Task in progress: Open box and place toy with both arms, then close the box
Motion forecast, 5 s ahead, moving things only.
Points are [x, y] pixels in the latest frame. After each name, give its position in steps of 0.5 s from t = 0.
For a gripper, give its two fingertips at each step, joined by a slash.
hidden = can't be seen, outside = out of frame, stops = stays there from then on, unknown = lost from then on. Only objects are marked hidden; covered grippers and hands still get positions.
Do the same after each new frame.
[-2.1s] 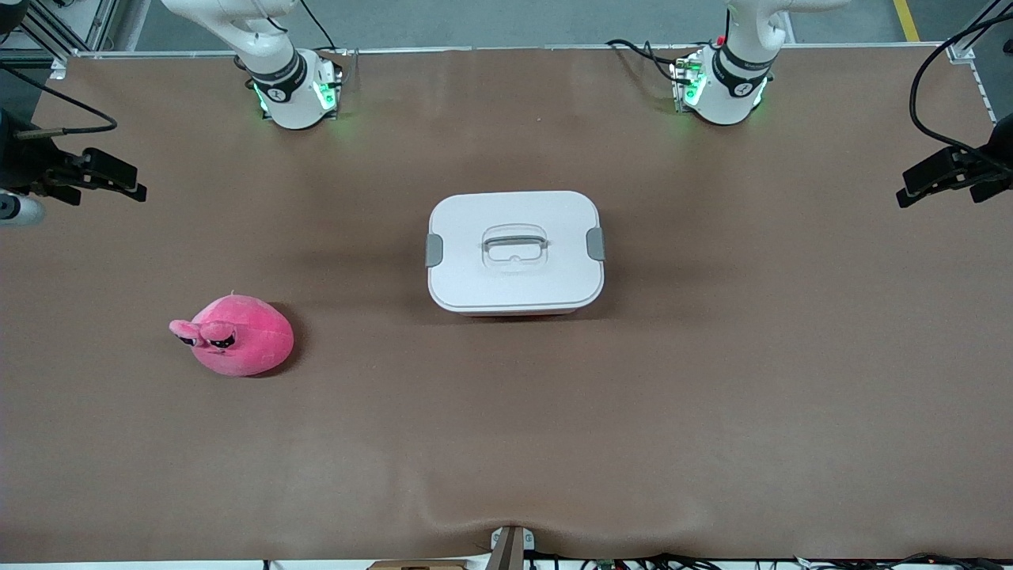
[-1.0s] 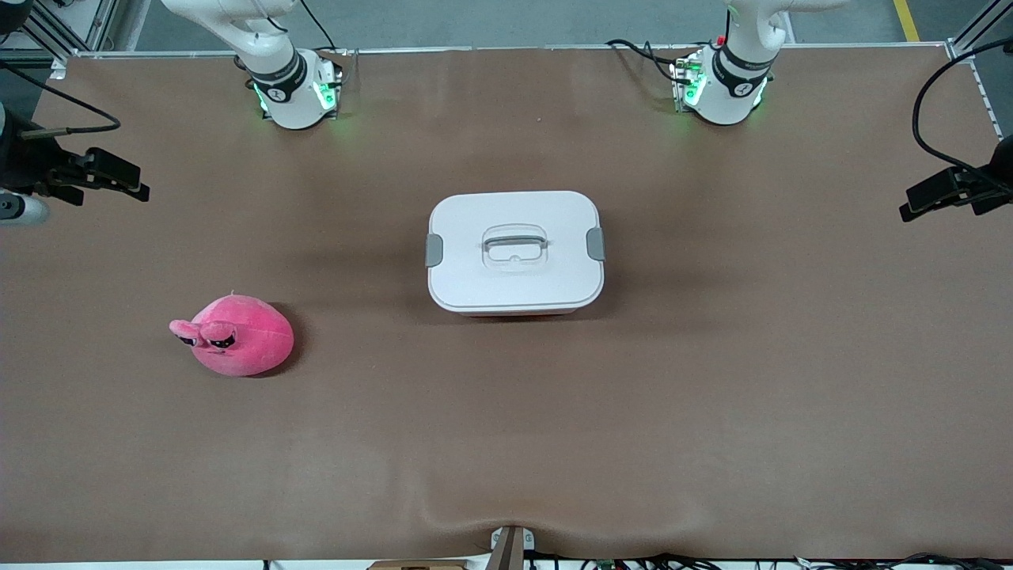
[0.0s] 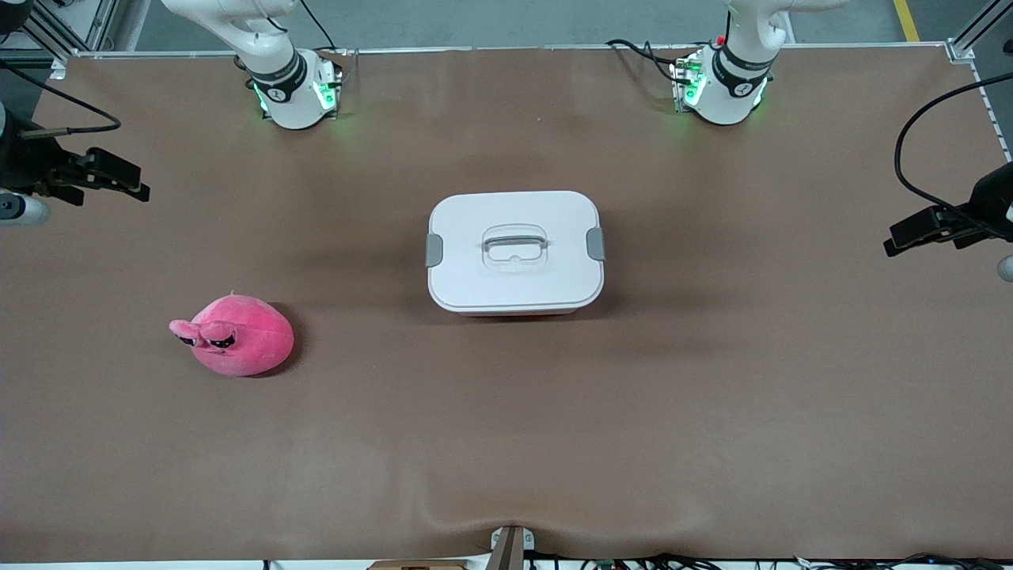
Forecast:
robot's left gripper: [890, 251]/[954, 243] [870, 255]/[929, 241] [839, 256]/[889, 232] [792, 250]/[836, 217] [756, 245]/[792, 203] [718, 236]/[746, 188] [678, 230]/[699, 178] [644, 235]/[655, 180] [587, 238]/[588, 186] [570, 248]/[568, 197] [547, 248]/[548, 199]
robot's right gripper: [85, 199]/[146, 195] [85, 199]/[146, 195] [85, 199]/[146, 195] [85, 199]/[146, 195] [86, 199]/[147, 195] [90, 201]/[151, 197] [124, 223]/[181, 217] [167, 243]/[220, 237] [183, 259]/[235, 251] [191, 296]/[242, 285] [186, 314]/[237, 298]

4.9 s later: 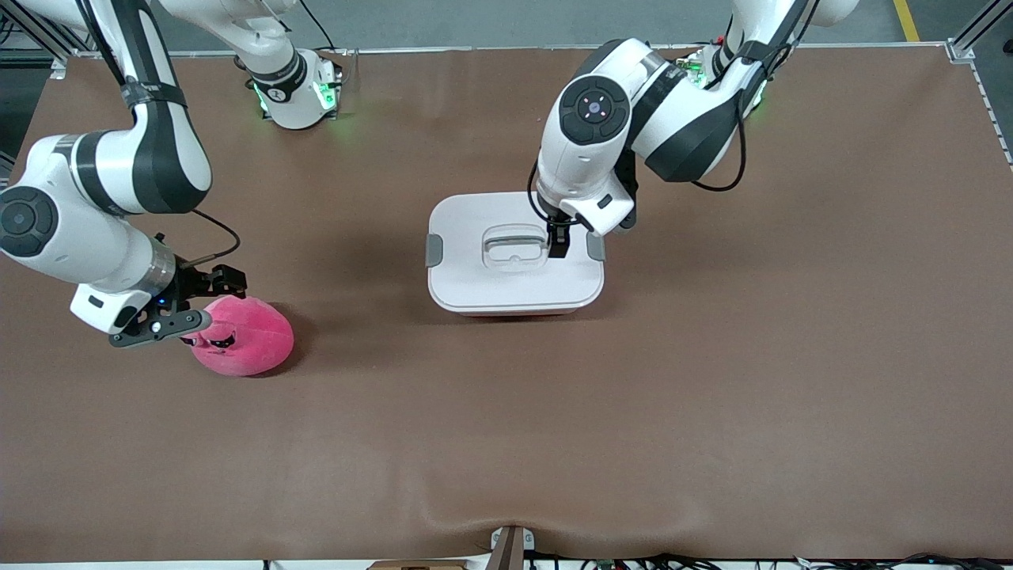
pink plush toy: [237, 334] [237, 334] [237, 334] [237, 332] [237, 330] [237, 326] [231, 316] [223, 303] [231, 292] [275, 279] [320, 266]
white box lid with grey handle: [514, 252] [514, 252] [514, 252] [514, 252] [514, 252] [514, 252] [514, 252] [513, 249] [521, 247] [571, 249] [621, 251]
robot's left gripper: [553, 246]/[553, 197] [531, 254]/[531, 208] [516, 258]/[517, 214] [516, 258]/[517, 226] [517, 249]/[518, 238] [519, 249]/[519, 240] [519, 247]/[519, 243] [518, 244]/[518, 241] [523, 242]/[523, 239] [570, 247]/[570, 243] [628, 247]/[627, 244]
robot's right gripper: [189, 307]/[240, 294] [192, 333]/[240, 313] [199, 342]/[246, 322] [206, 336]/[237, 323] [217, 327]/[226, 323] [210, 323]/[217, 320] [200, 311]/[208, 307] [192, 293]/[198, 287] [202, 277]/[207, 269] [241, 269]/[243, 260] [300, 248]/[300, 240]

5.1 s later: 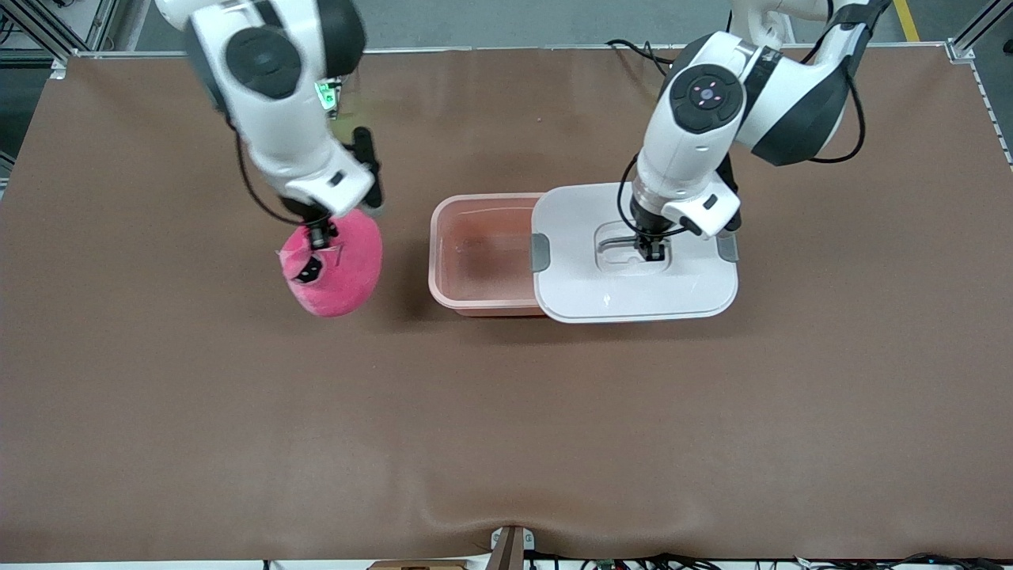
pink plush toy: [332, 263] [370, 250] [408, 237] [428, 235] [441, 236] [516, 255] stops
white box lid with grey handle: [635, 252] [676, 254] [718, 256] [737, 258] [749, 260] [754, 260] [755, 260] [750, 259] [712, 255] [671, 252] [635, 251]
robot's left gripper: [639, 247]/[638, 243] [678, 244]/[678, 240] [727, 251]/[726, 247] [760, 257]/[760, 253] [761, 256]/[761, 253] [765, 257]/[765, 254] [766, 257]/[766, 254] [762, 257]/[762, 253] [725, 253]/[725, 249] [680, 249]/[680, 245] [645, 247]/[645, 243]
robot's right gripper: [322, 239]/[321, 232] [383, 203]/[379, 196] [421, 202]/[417, 195] [440, 208]/[436, 202] [474, 213]/[462, 193] [492, 213]/[469, 174] [450, 242]/[442, 198] [338, 287]/[356, 237] [224, 322]/[264, 275] [140, 314]/[195, 277] [66, 273]/[129, 247]

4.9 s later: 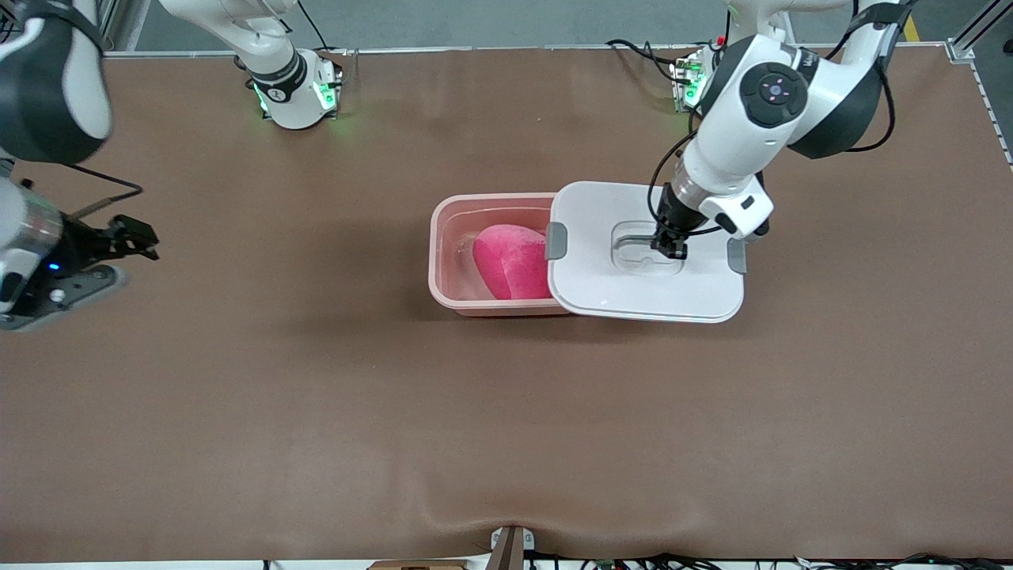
white box lid with grey handle: [646, 252] [610, 249] [579, 252] [553, 253] [536, 247] [528, 248] [520, 249] stops
robot's left gripper: [655, 248]/[655, 244] [618, 246]/[618, 242] [584, 246]/[584, 242] [558, 247]/[558, 244] [541, 242]/[541, 238] [533, 243]/[533, 240] [524, 241]/[524, 238] stops
robot's right gripper: [90, 284]/[151, 255] [56, 245]/[122, 227] [68, 204]/[133, 192] [68, 186]/[133, 181] [56, 177]/[120, 176] [53, 194]/[117, 193] stops

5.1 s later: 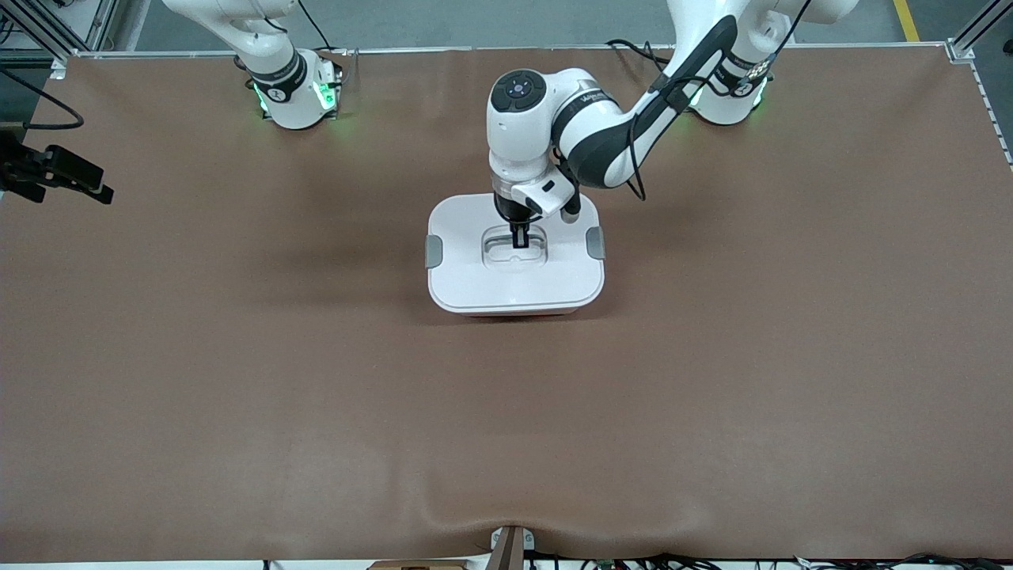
robot's left gripper: [519, 245]/[518, 242] [519, 245]/[519, 242] [522, 255]/[521, 238] [529, 269]/[524, 228] [566, 268]/[568, 223] [604, 269]/[620, 223] [654, 278]/[683, 234] [683, 281]/[721, 242] [744, 297]/[786, 260] [766, 294]/[813, 261] [810, 245]/[865, 214]

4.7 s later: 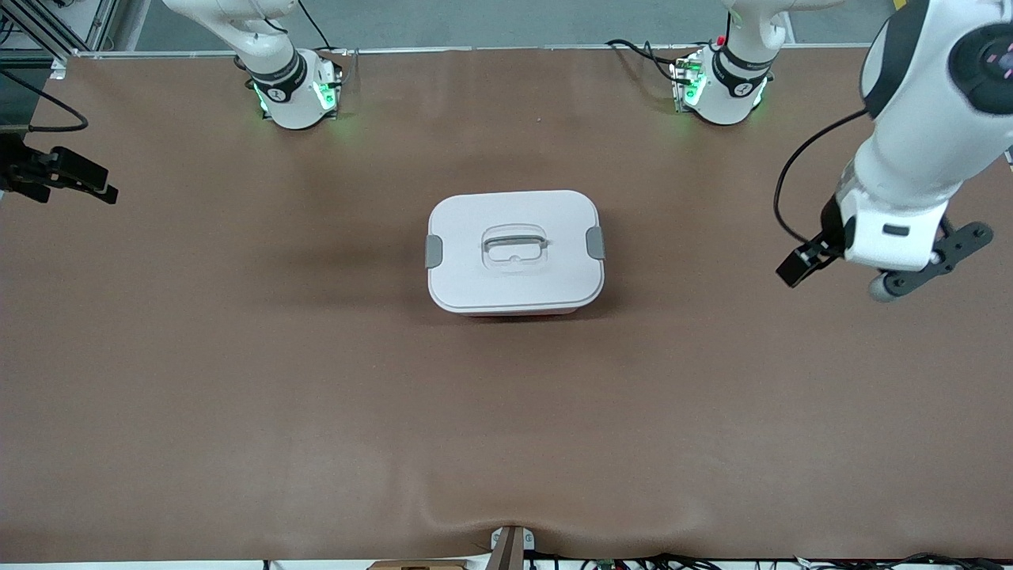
robot's left gripper: [791, 281]/[842, 248] [824, 221]/[883, 194] [872, 153]/[945, 140] [910, 154]/[983, 150] [906, 172]/[979, 168] [895, 185]/[967, 180] [893, 188]/[961, 182] [891, 190]/[958, 181] [893, 191]/[960, 181] [897, 191]/[964, 181] [902, 192]/[970, 181]

